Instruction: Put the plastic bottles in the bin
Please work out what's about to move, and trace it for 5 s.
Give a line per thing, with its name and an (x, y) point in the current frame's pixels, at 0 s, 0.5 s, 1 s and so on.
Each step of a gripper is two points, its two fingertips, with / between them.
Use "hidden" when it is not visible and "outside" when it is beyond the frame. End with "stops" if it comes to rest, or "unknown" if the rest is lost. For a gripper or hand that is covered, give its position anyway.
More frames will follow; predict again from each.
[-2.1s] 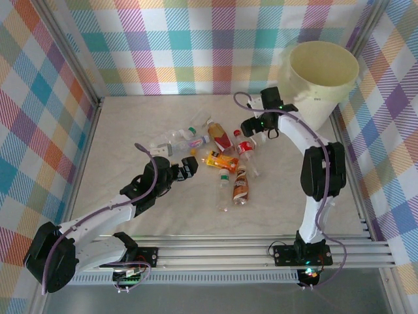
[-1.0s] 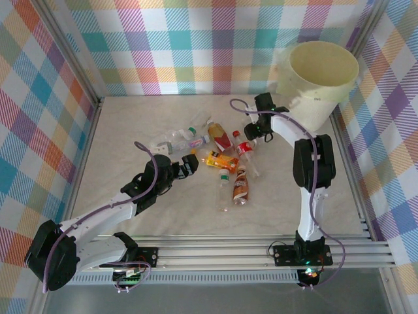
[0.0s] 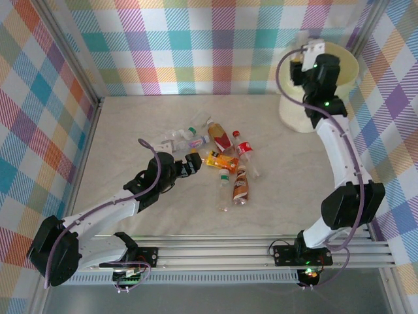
small clear bottle: (300, 54) (325, 50) (325, 59) (332, 58) hidden hidden hidden hidden hidden hidden hidden
robot's left gripper: (178, 160)/(197, 156) (177, 160)/(197, 156) (177, 160)/(197, 155) (177, 161)/(197, 156) (175, 161)/(195, 155) (173, 163)/(194, 156) (168, 161)/(190, 155) (149, 153)/(172, 146) (142, 138)/(165, 139) (147, 139)/(166, 144) (154, 145)/(167, 149)
robot's right gripper: (297, 61)/(312, 59) (322, 51)/(336, 51) (322, 63)/(335, 64) (330, 61)/(344, 65) (335, 54)/(355, 60) (321, 57)/(347, 62) (301, 65)/(328, 67) (264, 101)/(283, 101) (258, 126)/(274, 130) stops

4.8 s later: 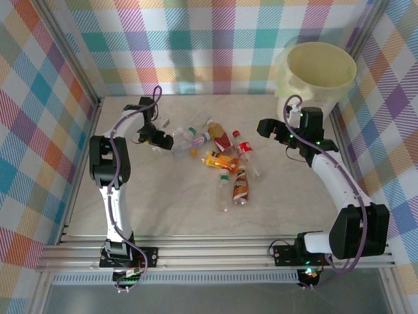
clear bottle with white cap: (167, 139) (165, 137) (190, 133) (212, 132) (219, 135) (220, 135) (226, 133) (247, 110) (280, 79) (303, 65) hidden
robot's left gripper: (152, 143)/(168, 148) (156, 145)/(167, 147) (174, 137)/(186, 138) (207, 145)/(218, 149) (213, 148)/(224, 151) (214, 149)/(224, 152) (211, 150)/(227, 155) (201, 150)/(220, 155) (183, 150)/(204, 150) (176, 154)/(198, 152) (176, 156)/(197, 153)
robot's right gripper: (259, 126)/(276, 131) (259, 125)/(276, 131) (254, 124)/(268, 130) (232, 129)/(243, 130) (217, 131)/(227, 130) (220, 131)/(226, 131) (225, 127)/(232, 127) (246, 110)/(255, 113) (284, 60)/(292, 66) (319, 50)/(324, 61) (324, 48)/(326, 60)

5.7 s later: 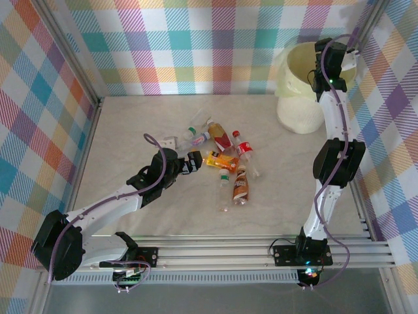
cola bottle with red cap and label: (247, 154) (247, 154) (247, 154) (249, 154) (250, 154) (252, 154) (254, 153) (256, 144) (257, 121) (265, 89) (296, 49)
robot's left gripper: (176, 157)/(197, 154) (175, 158)/(197, 155) (176, 158)/(197, 154) (175, 157)/(196, 151) (175, 157)/(196, 151) (177, 159)/(197, 153) (180, 161)/(200, 156) (180, 160)/(200, 155) (188, 154)/(207, 150) (194, 150)/(212, 147) (191, 153)/(210, 149)
robot's right gripper: (326, 44)/(329, 65) (324, 46)/(332, 66) (290, 75)/(310, 80) (241, 123)/(258, 115) (236, 149)/(251, 138) (241, 153)/(255, 143) (243, 153)/(254, 146) (245, 141)/(255, 135) (246, 117)/(257, 113) (252, 83)/(265, 80) (292, 34)/(306, 35)

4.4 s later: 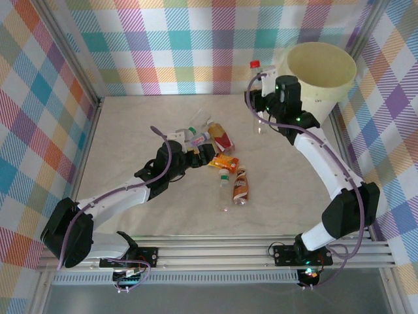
cola bottle with red cap and label: (258, 99) (293, 52) (312, 41) (312, 50) (311, 59) (305, 66) (299, 73) (300, 80) (305, 84) (308, 86) (308, 87)
robot's left gripper: (194, 150)/(212, 147) (192, 152)/(210, 149) (188, 153)/(207, 149) (185, 155)/(204, 151) (183, 155)/(202, 150) (182, 155)/(202, 151) (182, 157)/(202, 153) (181, 160)/(201, 154) (180, 159)/(200, 154) (179, 160)/(200, 154) (189, 170)/(211, 164)
robot's right gripper: (249, 91)/(261, 87) (285, 41)/(299, 41) (311, 22)/(325, 27) (314, 30)/(328, 34) (301, 52)/(314, 53) (288, 60)/(306, 61) (286, 62)/(308, 63) (296, 54)/(319, 57) (300, 65)/(319, 70) (300, 65)/(320, 70) (296, 72)/(319, 77)

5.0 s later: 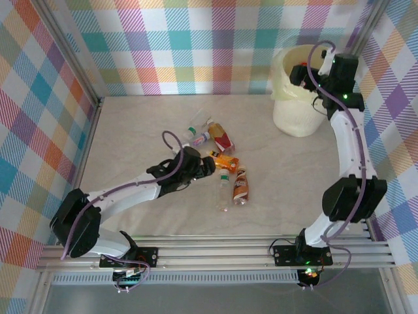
clear bottle with green label: (223, 190) (223, 190) (228, 190) (229, 191) (226, 186) (224, 168) (223, 155) (223, 148) (226, 144) (242, 123) (285, 61)
brown coffee bottle: (240, 186) (240, 186) (245, 186) (251, 186) (262, 185) (273, 181) (278, 178) (280, 175) (280, 175) (279, 177) (274, 181)
robot's left gripper: (189, 170)/(210, 164) (202, 193)/(226, 195) (210, 194)/(233, 197) (212, 199)/(233, 203) (213, 197)/(227, 200) (211, 176)/(225, 180) (216, 160)/(229, 164) (215, 156)/(228, 160) (217, 157)/(230, 162) (215, 157)/(234, 165) (200, 155)/(221, 159)
robot's right gripper: (296, 71)/(320, 77) (265, 117)/(283, 119) (257, 137)/(273, 141) (255, 138)/(272, 141) (250, 139)/(267, 141) (237, 144)/(250, 144) (219, 145)/(228, 145) (222, 150)/(228, 151) (219, 145)/(226, 146) (233, 123)/(242, 125) (278, 59)/(287, 65)

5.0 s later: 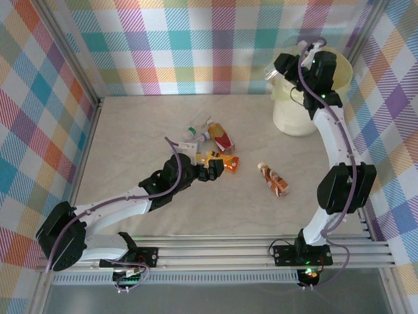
clear bottle with green label: (285, 61) (310, 56) (312, 75) (306, 83) stops
robot's left gripper: (199, 156)/(220, 159) (191, 158)/(211, 158) (184, 160)/(205, 158) (183, 160)/(204, 157) (180, 164)/(200, 157) (168, 164)/(184, 151) (160, 141)/(182, 142) (167, 142)/(184, 150) (172, 146)/(186, 153) (175, 148)/(185, 153) (176, 149)/(185, 153)
robot's right gripper: (279, 58)/(288, 64) (305, 49)/(313, 57) (311, 66)/(323, 72) (304, 63)/(323, 70) (299, 58)/(320, 66) (273, 79)/(291, 82) (247, 114)/(263, 115) (251, 117)/(269, 118) (254, 119)/(272, 121) (254, 122)/(272, 124) (256, 123)/(275, 124)

